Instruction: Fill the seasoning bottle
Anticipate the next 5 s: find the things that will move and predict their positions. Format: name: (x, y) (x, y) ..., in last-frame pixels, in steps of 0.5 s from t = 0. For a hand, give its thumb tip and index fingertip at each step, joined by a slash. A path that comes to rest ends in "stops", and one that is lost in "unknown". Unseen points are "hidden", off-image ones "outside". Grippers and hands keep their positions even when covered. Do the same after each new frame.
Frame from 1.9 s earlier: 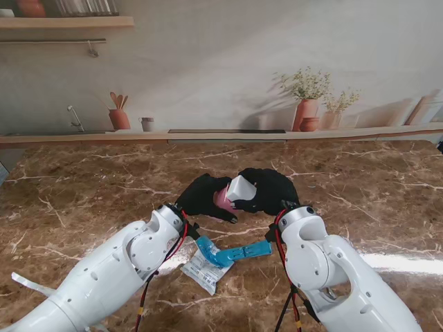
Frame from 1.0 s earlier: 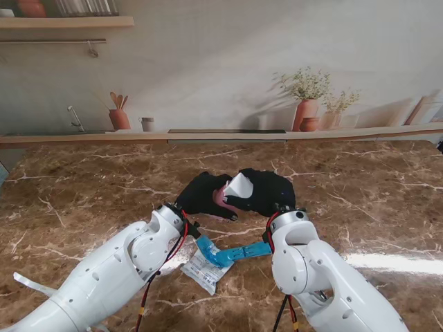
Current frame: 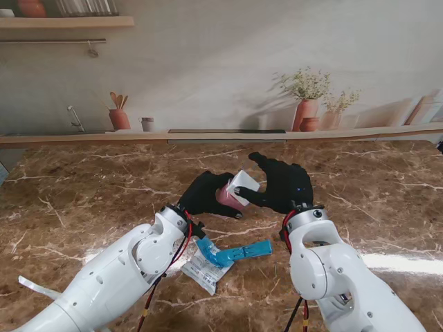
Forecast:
white square bottle lid: (243, 187) (244, 189) (246, 187) (245, 187) (243, 186) (241, 183) (240, 181) (240, 181) (240, 180) stops
left hand: (240, 216)/(233, 176) (241, 217)/(234, 176) (244, 216)/(236, 175) (246, 218)/(235, 177) (247, 218)/(232, 178) (249, 214)/(231, 176) (250, 213)/(230, 176) stops
right hand: (235, 190)/(249, 156) (266, 202)/(237, 167) (261, 197)/(232, 165) (240, 201)/(236, 164) (237, 201)/(232, 169) (233, 196)/(230, 166) (229, 195)/(231, 166) (225, 190)/(234, 161) (226, 191)/(235, 162) (230, 191)/(228, 161) (230, 191)/(226, 161)

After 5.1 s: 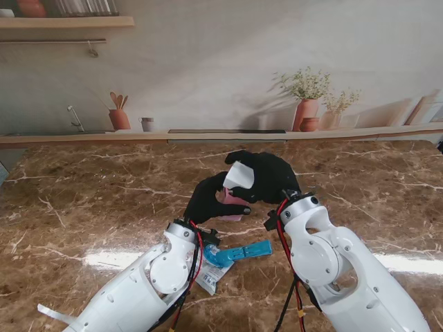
right hand: (230, 192)/(226, 161) (228, 193)/(225, 161) (226, 194)/(226, 160) (224, 194)/(227, 158) (223, 194)/(227, 158) (229, 191)/(229, 157) (246, 180)/(235, 154) (258, 179)/(230, 161) (253, 184)/(223, 166) (246, 190)/(225, 166) (240, 195)/(227, 166)

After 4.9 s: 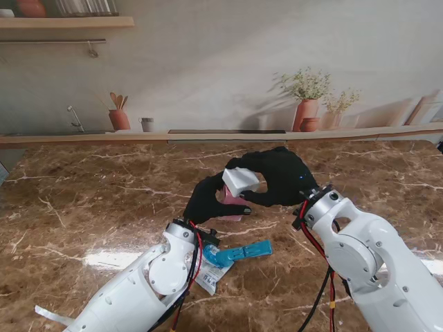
right hand: (241, 195)/(226, 167) (235, 196)/(233, 161) (246, 193)/(243, 153) (239, 189)/(240, 152) (232, 185)/(236, 151) (233, 183)/(235, 148) (232, 191)/(230, 156) (232, 193)/(225, 166) (233, 196)/(222, 172) (231, 203)/(217, 175) (227, 211)/(215, 172)

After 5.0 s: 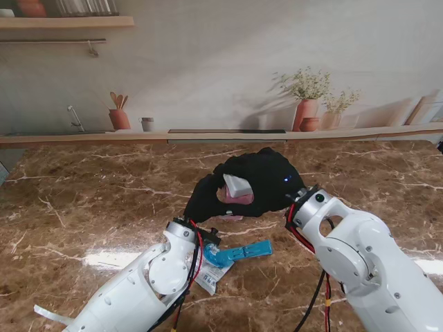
right hand: (227, 211)/(215, 172) (237, 200)/(220, 165) (227, 191)/(229, 157) (233, 190)/(228, 153) (263, 197)/(218, 167) (246, 191)/(223, 173) (229, 189)/(238, 164) (238, 191)/(228, 170) (247, 193)/(218, 176) (233, 187)/(231, 169) (240, 186)/(228, 170)

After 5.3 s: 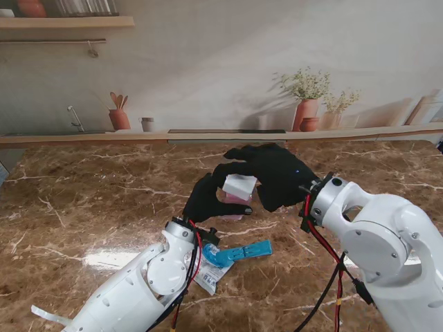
right hand: (260, 190)/(214, 176) (257, 192)/(214, 179) (240, 203)/(218, 178) (228, 200)/(217, 175) (220, 195)/(221, 168) (221, 188)/(228, 162) (245, 212)/(218, 161) (239, 207)/(221, 172) (232, 204)/(224, 170) (222, 197)/(228, 163) (217, 183)/(227, 158)

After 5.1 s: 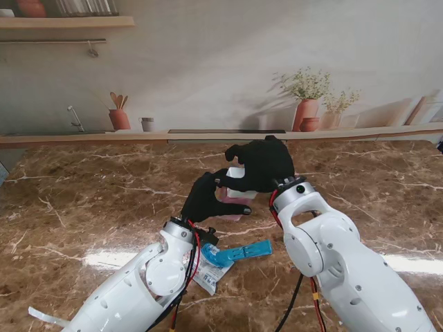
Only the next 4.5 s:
pink seasoning bottle: (233, 202) (216, 196) (198, 189) (191, 188) (188, 190) (188, 194) stops
white square bottle lid: (242, 183) (220, 177) (197, 170) (190, 174) (186, 178) stops
left hand: (250, 210)/(228, 170) (231, 201)/(208, 165) (211, 192)/(187, 160) (202, 192)/(180, 164) (198, 195)/(177, 168) (196, 197)/(177, 171) (193, 202)/(176, 175) (187, 203)/(175, 171) (184, 201)/(175, 165) (197, 218)/(193, 178)
right hand: (216, 181)/(227, 157) (231, 184)/(241, 158) (247, 188)/(257, 159) (262, 192)/(272, 170) (263, 194)/(273, 174) (263, 194)/(273, 174) (264, 195)/(274, 174) (267, 196)/(277, 175) (266, 194)/(272, 171) (262, 197)/(260, 172)

